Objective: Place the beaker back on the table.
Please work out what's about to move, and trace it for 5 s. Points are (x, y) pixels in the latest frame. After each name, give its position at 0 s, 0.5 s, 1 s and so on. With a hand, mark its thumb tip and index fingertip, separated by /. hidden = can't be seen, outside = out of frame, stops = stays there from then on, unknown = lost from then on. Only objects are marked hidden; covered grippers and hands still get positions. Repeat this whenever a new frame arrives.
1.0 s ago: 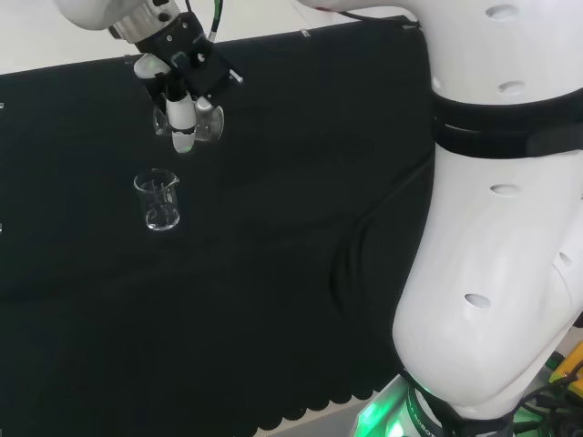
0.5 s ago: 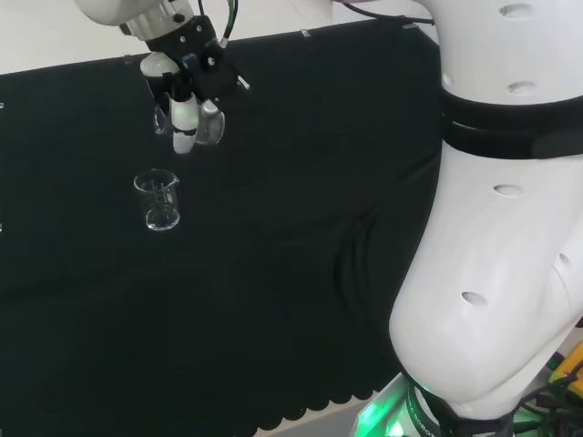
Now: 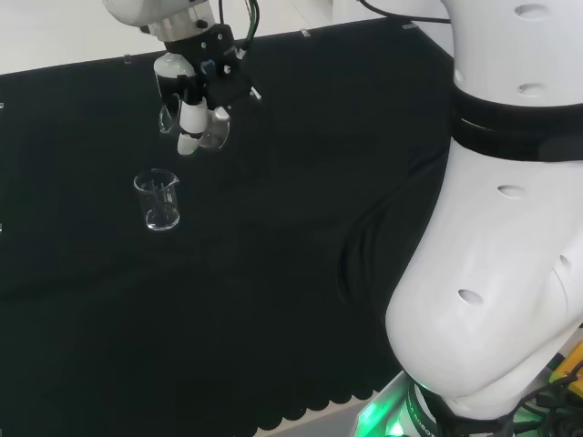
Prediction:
clear glass beaker: (195, 125) (200, 128) (204, 132) (208, 137) (210, 146) (211, 151) (211, 155) (211, 160) (212, 163) (213, 168) (215, 173)
white and black robot hand: (184, 153)/(177, 117) (187, 156)/(178, 119) (191, 159)/(180, 121) (194, 163)/(183, 124) (197, 169)/(188, 130) (197, 172)/(190, 134) (198, 175)/(192, 137) (199, 178)/(194, 140) (199, 180)/(195, 143) (200, 184)/(197, 147) (202, 189)/(200, 151)

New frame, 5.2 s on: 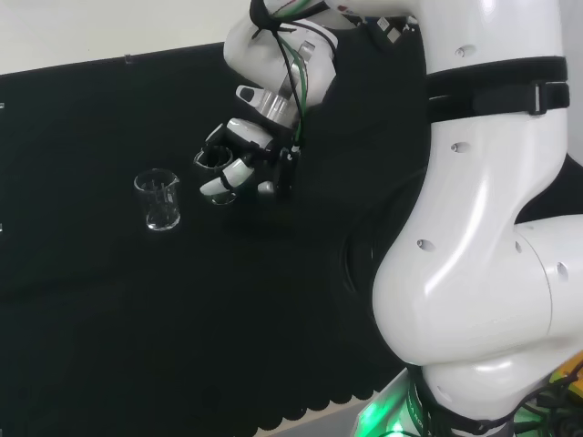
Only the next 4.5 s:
white and black robot hand: (202, 191)/(201, 153) (203, 193)/(204, 155) (206, 191)/(201, 156) (207, 189)/(198, 156) (209, 189)/(196, 153) (210, 187)/(194, 148) (209, 184)/(191, 140) (210, 179)/(195, 134) (220, 170)/(205, 123) (229, 163)/(214, 115)

